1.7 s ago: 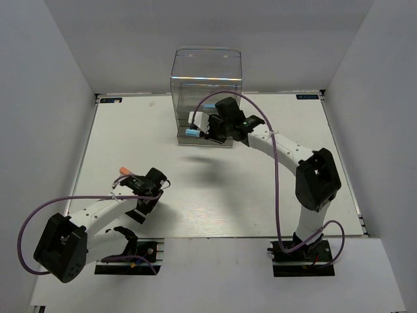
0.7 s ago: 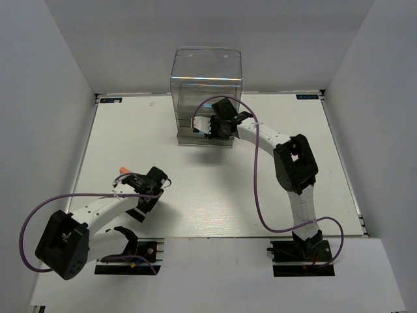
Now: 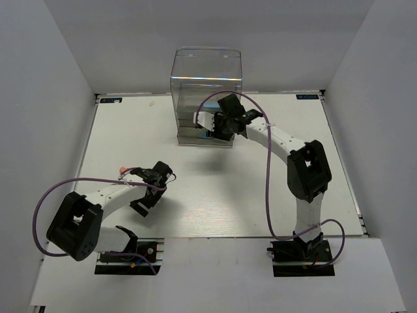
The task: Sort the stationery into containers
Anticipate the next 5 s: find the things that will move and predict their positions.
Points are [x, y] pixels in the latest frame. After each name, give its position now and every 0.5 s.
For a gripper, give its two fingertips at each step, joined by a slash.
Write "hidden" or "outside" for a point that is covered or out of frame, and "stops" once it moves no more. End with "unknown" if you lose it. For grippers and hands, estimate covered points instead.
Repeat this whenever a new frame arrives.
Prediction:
green highlighter: hidden hidden hidden [158, 189] [182, 147] [193, 134] [197, 132] [200, 137] stops
robot's left gripper: [144, 211]/[157, 195] [140, 206]/[151, 191] [140, 198]/[143, 193] [153, 190]/[156, 186] [181, 142]/[184, 137] [188, 134]/[189, 129] [194, 131]/[194, 126] [194, 136]/[195, 125] [195, 134]/[198, 123] [153, 181]/[161, 164] [132, 184]/[142, 168]
robot's right gripper: [218, 136]/[219, 127] [222, 141]/[224, 131] [224, 141]/[226, 132] [228, 151]/[232, 132] [229, 148]/[232, 139] [234, 142]/[235, 139] [237, 140]/[239, 137] [238, 141]/[240, 136] [234, 150]/[240, 132] [234, 147]/[237, 139] [234, 147]/[237, 139]

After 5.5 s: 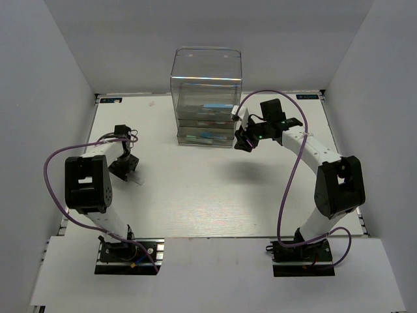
green highlighter: [199, 140] [199, 140] [199, 140] [199, 140] [199, 140] [199, 140] [199, 140] [199, 139] [200, 135] [200, 131] [200, 130]
orange highlighter: [132, 176] [144, 168] [177, 137] [192, 129] [202, 128] [201, 133] [199, 134] [199, 134] [199, 130] [199, 127] hidden
clear plastic drawer: [205, 133] [205, 133] [205, 133] [205, 133] [205, 133] [205, 133] [205, 133] [205, 133] [206, 128] [206, 123] [206, 123]
robot's left gripper: [125, 181]/[132, 171] [140, 171]/[143, 167] [174, 135]/[176, 130] [196, 125]/[197, 120] [199, 128]/[199, 124] [197, 135]/[198, 126] [199, 123]/[199, 123] [167, 174]/[174, 163] [154, 185]/[161, 173] [153, 188]/[160, 176] [152, 188]/[161, 174]
robot's right gripper: [235, 147]/[238, 139] [234, 149]/[240, 136] [236, 146]/[237, 141] [237, 147]/[239, 141] [240, 144]/[243, 138] [241, 145]/[244, 139] [235, 143]/[235, 143] [214, 148]/[214, 148] [217, 139]/[217, 139] [217, 132]/[217, 132] [218, 143]/[218, 141]

